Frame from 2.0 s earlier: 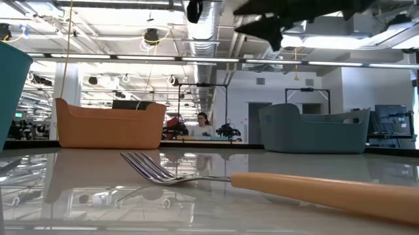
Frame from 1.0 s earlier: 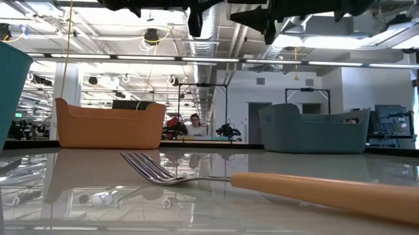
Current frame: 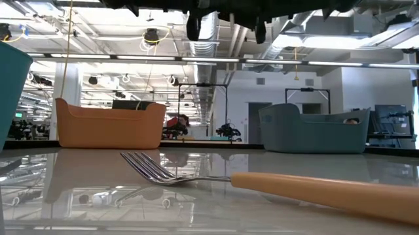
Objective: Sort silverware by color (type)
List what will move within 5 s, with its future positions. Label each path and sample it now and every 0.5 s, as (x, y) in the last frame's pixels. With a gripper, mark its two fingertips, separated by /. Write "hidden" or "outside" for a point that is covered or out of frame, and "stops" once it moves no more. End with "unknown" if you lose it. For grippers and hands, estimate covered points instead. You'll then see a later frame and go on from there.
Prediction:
fork with orange handle: (282, 187) (282, 187) (282, 187) (282, 187) (282, 187) (282, 187) (282, 187) (282, 187) (279, 162) (273, 100) (267, 38)
utensil with pale gray handle: (232, 16) (265, 35) (297, 74) (316, 105) hidden hidden hidden hidden hidden hidden hidden
robot's left gripper: (234, 0)/outside (230, 24)/(232, 14) (192, 35)/(197, 22) (189, 33)/(193, 19) (182, 28)/(185, 13) (161, 19)/(161, 5) (155, 19)/(150, 5) (153, 18)/(148, 3) (151, 21)/(145, 6) (151, 21)/(145, 5) (172, 0)/outside
robot's right gripper: (218, 8)/(219, 15) (234, 19)/(235, 24) (290, 76)/(291, 77) (306, 116)/(309, 115) (305, 97)/(313, 98) (257, 6)/(263, 32) (261, 5)/(274, 52) (332, 136)/(332, 163) outside (333, 134)/(334, 131) outside

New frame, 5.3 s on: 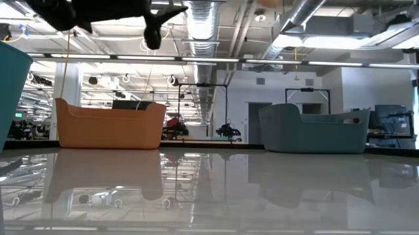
fork with orange handle: (263, 1) (219, 7) (209, 12) (204, 16) (165, 47) (130, 83) hidden hidden hidden hidden hidden
robot's left gripper: (188, 4)/outside (206, 10)/outside (201, 18)/(204, 2) (201, 12)/(201, 11) (181, 45)/(181, 45) (131, 85)/(131, 85) (127, 96)/(129, 96) (138, 68)/(143, 66) outside (124, 21)/(121, 6) (118, 26)/(110, 9)
robot's right gripper: outside (216, 7)/(219, 10) (210, 15)/(213, 18) (210, 17)/(212, 20) (232, 8)/(237, 23) outside/(268, 15) outside/(308, 10) outside/(318, 14) outside (335, 10)/(335, 10) (331, 38)/(331, 38)

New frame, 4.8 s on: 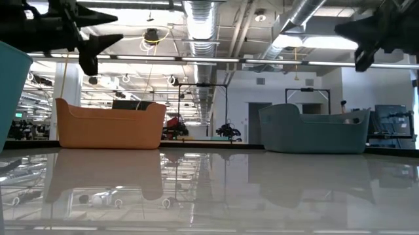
robot's left gripper: (124, 34)/(119, 19) (118, 31)/(108, 15) (121, 66)/(117, 52) (110, 102)/(107, 91) (109, 108)/(107, 98) stops
robot's right gripper: (337, 25)/(337, 25) (326, 52)/(325, 55) (326, 63)/(325, 66) stops

